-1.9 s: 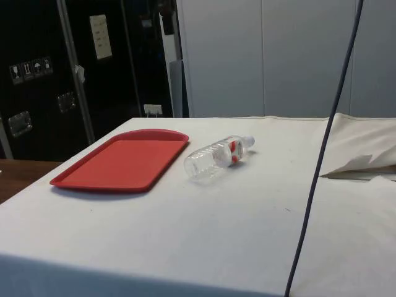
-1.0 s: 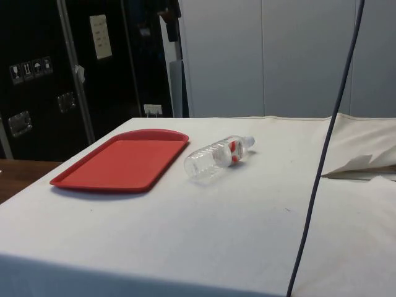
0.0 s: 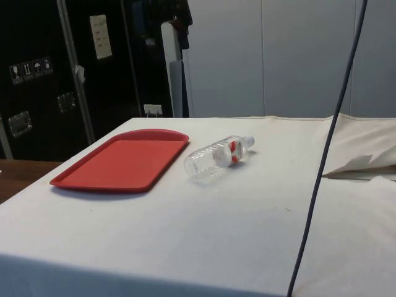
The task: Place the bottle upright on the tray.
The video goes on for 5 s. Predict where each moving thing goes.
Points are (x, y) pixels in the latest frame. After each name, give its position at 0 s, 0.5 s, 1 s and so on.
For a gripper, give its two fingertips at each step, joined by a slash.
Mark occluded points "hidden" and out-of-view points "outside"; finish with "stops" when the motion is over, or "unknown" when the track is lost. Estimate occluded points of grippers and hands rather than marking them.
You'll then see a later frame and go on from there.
black two-finger gripper: (155, 56)/(184, 48) (163, 60)/(192, 52) (170, 63)/(200, 56) (177, 67)/(208, 59) (183, 70)/(215, 62) (183, 72)/(217, 64) (182, 77)/(218, 69) (184, 86)/(220, 76) (187, 94)/(224, 84) (191, 102)/(228, 92) (192, 104)/(230, 94)

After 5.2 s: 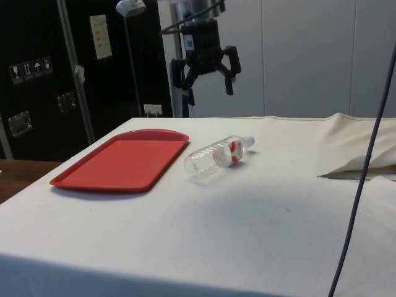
black two-finger gripper: (192, 105)/(230, 94) (190, 111)/(229, 102) (193, 116)/(233, 108) (199, 122)/(239, 114) (198, 127)/(239, 120) (195, 129)/(237, 126) (195, 132)/(236, 130) (194, 134)/(237, 135) (196, 139)/(238, 140) stops

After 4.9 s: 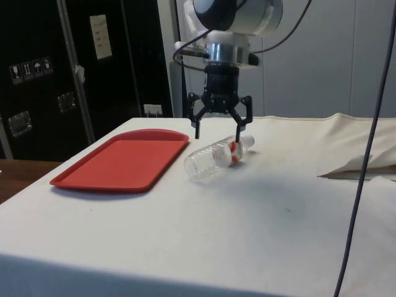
black two-finger gripper: (197, 138)/(237, 142) (198, 132)/(236, 136) (202, 130)/(239, 134) (203, 133)/(238, 138) (205, 136)/(240, 141) (210, 134)/(243, 139) (215, 132)/(246, 136) (215, 131)/(245, 135) (214, 131)/(244, 136) (215, 132)/(244, 139) (217, 135)/(245, 144)

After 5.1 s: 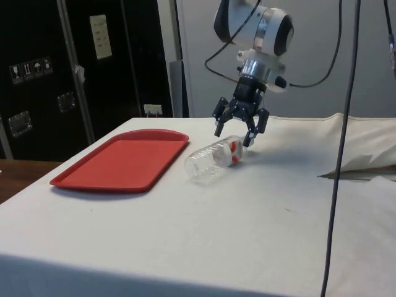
black two-finger gripper: (217, 135)/(246, 145) (218, 135)/(247, 145) (217, 137)/(246, 148) (216, 139)/(244, 150) (215, 141)/(243, 152) (215, 141)/(243, 154) (215, 142)/(243, 155) (216, 143)/(244, 155) stops

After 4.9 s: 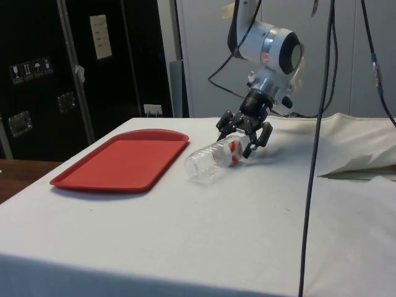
clear plastic bottle: (218, 155) (218, 156) (217, 152) (215, 145) (213, 134) (211, 120) (207, 109) (202, 97) (198, 90) (195, 84) (191, 74)
black two-finger gripper: (217, 144)/(245, 157) (220, 147)/(239, 158) (222, 145)/(234, 153) (220, 139)/(232, 147) (218, 128)/(230, 136) (216, 115)/(228, 122) (211, 103)/(224, 111) (207, 92)/(220, 100) (203, 85)/(216, 92) (200, 79)/(213, 85) (195, 70)/(209, 76)

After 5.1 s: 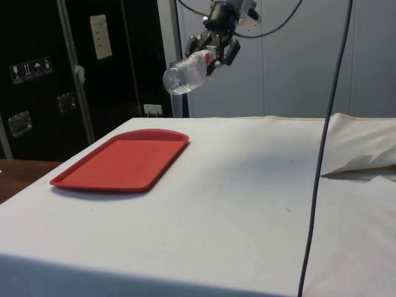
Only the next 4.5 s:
clear plastic bottle: (190, 72) (188, 58) (189, 55) (191, 56) (188, 50) (186, 48) (188, 51) (189, 56) (191, 60) (194, 64)
black two-finger gripper: (194, 68)/(208, 74) (192, 56)/(207, 61) (192, 53)/(207, 57) (193, 53)/(208, 57) (190, 47)/(205, 51) (189, 44)/(203, 48) (189, 46)/(203, 50) (190, 49)/(204, 51) (191, 51)/(206, 53) (192, 53)/(206, 54)

